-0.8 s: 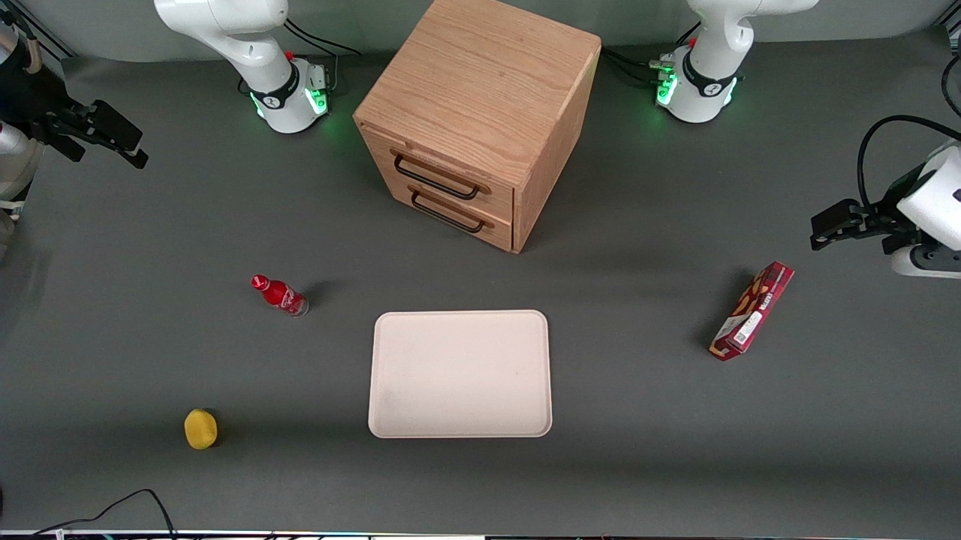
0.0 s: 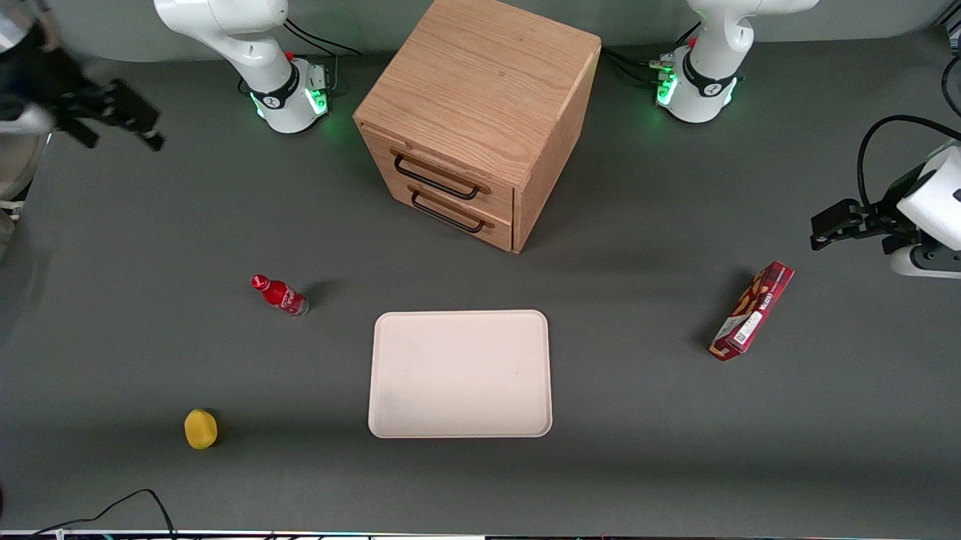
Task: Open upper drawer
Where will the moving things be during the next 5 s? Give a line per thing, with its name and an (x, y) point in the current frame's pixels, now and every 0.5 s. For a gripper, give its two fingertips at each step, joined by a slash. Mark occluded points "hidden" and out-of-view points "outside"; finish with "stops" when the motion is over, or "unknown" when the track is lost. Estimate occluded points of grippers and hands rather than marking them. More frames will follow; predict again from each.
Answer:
wooden upper drawer with black handle: (467, 112) (467, 112) (467, 112) (467, 112) (467, 112) (467, 112) (467, 112) (467, 112) (465, 116) (460, 127) (451, 144)
gripper: (99, 145)/(159, 148) (255, 149)/(315, 129) (338, 188)/(372, 142) (381, 217)/(402, 171) (406, 219)/(424, 174) (406, 223)/(424, 179) (415, 218)/(433, 175) (417, 221)/(436, 179) (419, 225)/(438, 184) (415, 235)/(435, 195) (405, 257)/(426, 217)

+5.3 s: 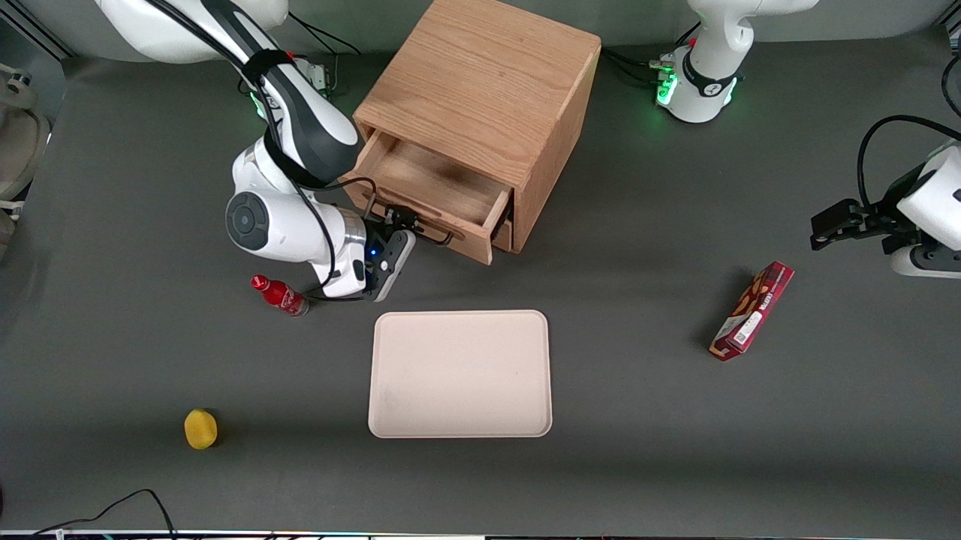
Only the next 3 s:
wooden upper drawer with black handle: (444, 156) (434, 176) (423, 194) (414, 211) (406, 226) stops
gripper: (398, 270)/(419, 231) (381, 287)/(403, 248) (369, 303)/(391, 264) (356, 324)/(380, 286) (342, 333)/(366, 295) (313, 308)/(339, 261) (234, 229)/(287, 197)

